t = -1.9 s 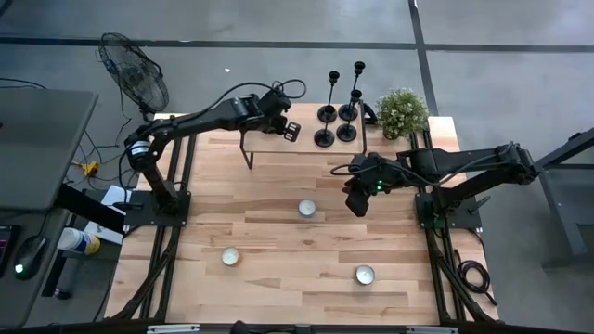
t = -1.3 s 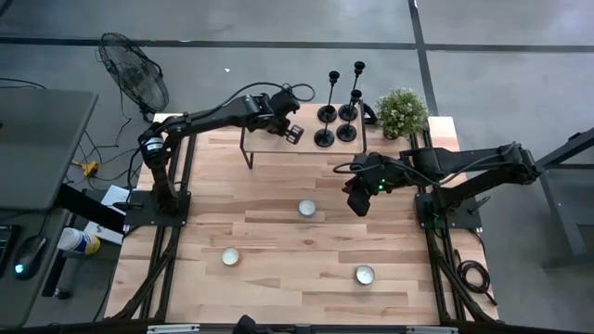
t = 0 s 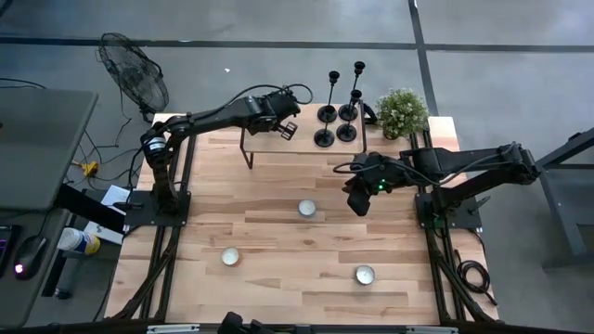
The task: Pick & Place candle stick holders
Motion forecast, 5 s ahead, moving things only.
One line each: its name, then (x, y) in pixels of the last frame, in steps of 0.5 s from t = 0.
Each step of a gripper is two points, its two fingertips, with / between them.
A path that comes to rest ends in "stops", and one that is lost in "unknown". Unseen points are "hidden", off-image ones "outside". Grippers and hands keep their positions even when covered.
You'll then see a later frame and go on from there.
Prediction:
robot's left gripper: (272, 116)/(272, 116) (268, 117)/(268, 117) (275, 109)/(275, 109) (270, 107)/(270, 107) (278, 112)/(278, 112) (274, 116)/(274, 116) (285, 153)/(285, 153) (265, 189)/(265, 189) (234, 224)/(234, 224) (226, 235)/(228, 248) (230, 235)/(230, 252)
robot's right gripper: (343, 189)/(345, 185) (343, 189)/(345, 185) (343, 189)/(345, 185) (343, 189)/(345, 184) (343, 189)/(345, 185) (351, 189)/(353, 185) (367, 182)/(369, 177) (372, 186)/(373, 181) stops

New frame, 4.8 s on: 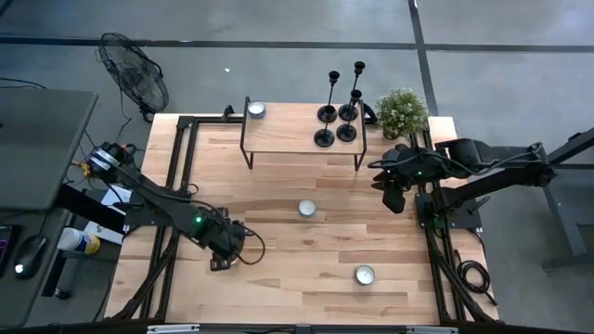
robot's left gripper: (230, 235)/(230, 251) (232, 234)/(231, 250) (232, 235)/(231, 252) (231, 239)/(231, 251) (230, 243)/(230, 249) (230, 245)/(230, 249) (230, 247)/(230, 248) (232, 250)/(232, 250) (237, 250)/(237, 250) (249, 231)/(249, 231) (259, 190)/(259, 190)

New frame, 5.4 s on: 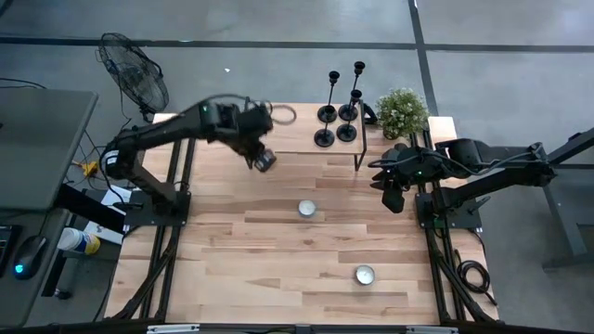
copper tin candle: (267, 157) (274, 120) (277, 115) stops
robot's left gripper: (261, 152)/(261, 152) (268, 112)/(268, 112) (274, 105)/(274, 105) stops
robot's right gripper: (371, 186)/(372, 180) (369, 183)/(371, 178) (365, 179)/(367, 174) (363, 174)/(366, 169) stops

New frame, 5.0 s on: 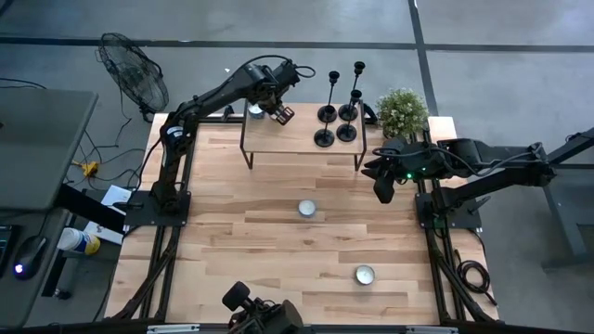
robot's left gripper: (271, 105)/(271, 105) (271, 105)/(271, 105) (272, 106)/(272, 106) (271, 104)/(274, 107) (271, 101)/(274, 104) (267, 97)/(271, 100) (261, 103)/(265, 107) (260, 130)/(263, 134) (247, 170)/(250, 174) (230, 178)/(232, 182) (227, 180)/(228, 184)
robot's right gripper: (362, 171)/(364, 166) (362, 172)/(364, 167) (362, 173)/(364, 168) (362, 173)/(364, 168) (362, 174)/(364, 169) (361, 177)/(363, 172) (369, 189)/(371, 184) (372, 219)/(373, 213) (378, 238)/(378, 233) (388, 247)/(389, 243) (397, 265)/(399, 260)

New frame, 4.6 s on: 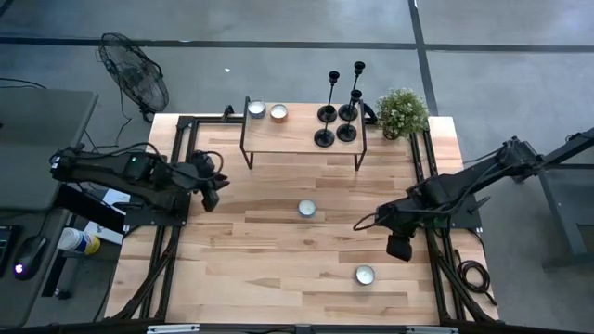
silver tin candle: (365, 275) (365, 275) (365, 275) (365, 275) (365, 275) hidden hidden hidden (344, 256) stops
robot's right gripper: (390, 251)/(390, 246) (400, 268)/(401, 263) (392, 264)/(394, 259) (387, 276)/(387, 269) (381, 288)/(380, 269) (371, 284)/(371, 265) (362, 281)/(358, 261) (360, 282)/(356, 262) (348, 269)/(346, 250) (343, 258)/(341, 239) (346, 262)/(344, 243)

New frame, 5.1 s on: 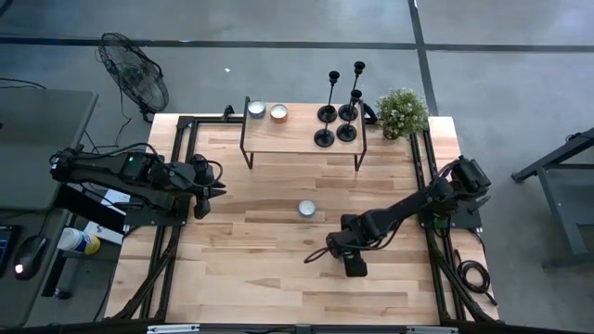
silver tin candle: (344, 254) (344, 254) (343, 255) (343, 255) hidden hidden hidden hidden hidden (317, 225) (291, 204)
robot's right gripper: (346, 262)/(344, 243) (347, 264)/(345, 245) (348, 263)/(346, 244) (346, 260)/(346, 241) (348, 267)/(347, 243) (347, 267)/(345, 243) (343, 269)/(340, 245) (342, 267)/(340, 246) (341, 264)/(339, 245) (323, 246)/(323, 227) (292, 217)/(296, 198)

